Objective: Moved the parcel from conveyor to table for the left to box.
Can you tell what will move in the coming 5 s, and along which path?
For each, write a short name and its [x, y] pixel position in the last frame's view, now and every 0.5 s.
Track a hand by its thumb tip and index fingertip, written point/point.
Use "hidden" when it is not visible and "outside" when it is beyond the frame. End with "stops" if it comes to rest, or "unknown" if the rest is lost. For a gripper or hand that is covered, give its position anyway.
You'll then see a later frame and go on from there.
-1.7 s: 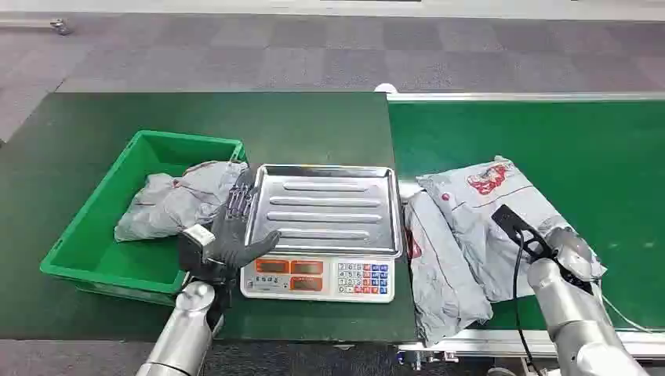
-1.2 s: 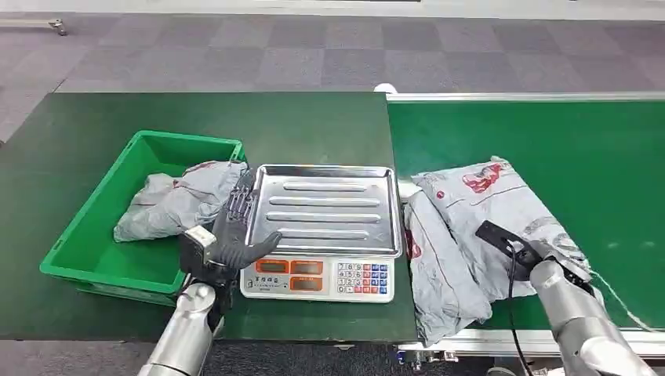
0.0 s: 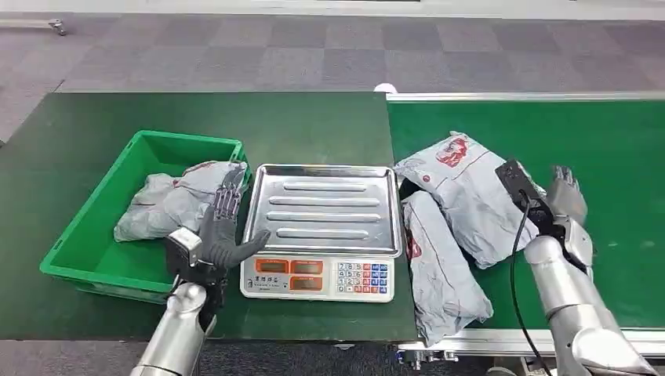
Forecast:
large grey printed parcel bag: [477, 199] [476, 198] [475, 196] [479, 193] [486, 199] [490, 200] [474, 174] [477, 178] [454, 200] [433, 225] [404, 238]
left robot hand: [267, 232]/[241, 170] [268, 233]/[241, 173] [270, 234]/[240, 176] [271, 236]/[241, 178] [273, 235]/[244, 178] [271, 235]/[241, 179] [267, 230]/[240, 166] [261, 220]/[230, 159] [278, 214]/[248, 156] [346, 225]/[331, 159] [354, 221]/[334, 155]
right robot hand: [523, 182]/[558, 166] [494, 201]/[525, 185] [466, 219]/[492, 204] [457, 222]/[485, 213] [458, 224]/[486, 213] [452, 215]/[479, 207] [466, 182]/[492, 168] [469, 176]/[496, 164] [437, 214]/[459, 199] [384, 254]/[394, 238] [335, 277]/[343, 261]

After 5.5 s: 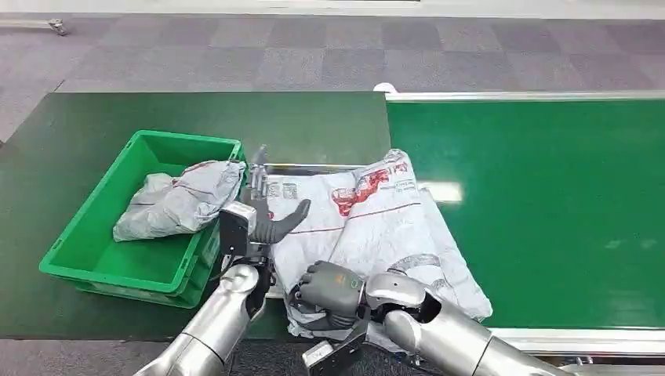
large grey printed parcel bag: [357, 244] [350, 236] [342, 228] [335, 220] [335, 220] [335, 220] [335, 220] [335, 220] [335, 220] [334, 213] [333, 194]
left robot hand: [308, 201]/[264, 145] [291, 197]/[239, 141] [274, 192]/[215, 136] [257, 187]/[190, 132] [250, 173]/[179, 136] [242, 176]/[170, 139] [239, 179]/[168, 139] [252, 183]/[184, 136] [291, 206]/[260, 147] [321, 224]/[336, 167] [317, 210]/[324, 163]
right robot hand: [292, 296]/[301, 279] [283, 278]/[283, 247] [275, 260]/[264, 214] [266, 242]/[245, 181] [318, 187]/[324, 115] [416, 169]/[457, 115] [479, 202]/[528, 169] [476, 218]/[519, 187] [476, 222]/[517, 192] [480, 228]/[520, 198] [489, 238]/[531, 210]

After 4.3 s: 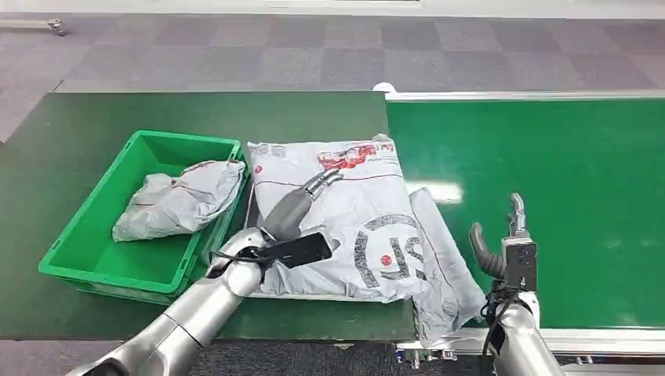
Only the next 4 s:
large grey printed parcel bag: [335, 220] [334, 201] [332, 183] [331, 164] [244, 154] [168, 183] [164, 191] [173, 193] [175, 193]
left robot hand: [323, 230]/[341, 169] [319, 215]/[329, 164] [315, 201]/[317, 160] [311, 187]/[304, 155] [242, 167]/[223, 143] [181, 171]/[152, 157] [166, 176]/[122, 150] [154, 173]/[75, 124] [142, 168]/[46, 118]
right robot hand: [476, 224]/[515, 193] [485, 234]/[527, 205] [495, 244]/[538, 217] [504, 253]/[550, 230] [502, 253]/[549, 228] stops

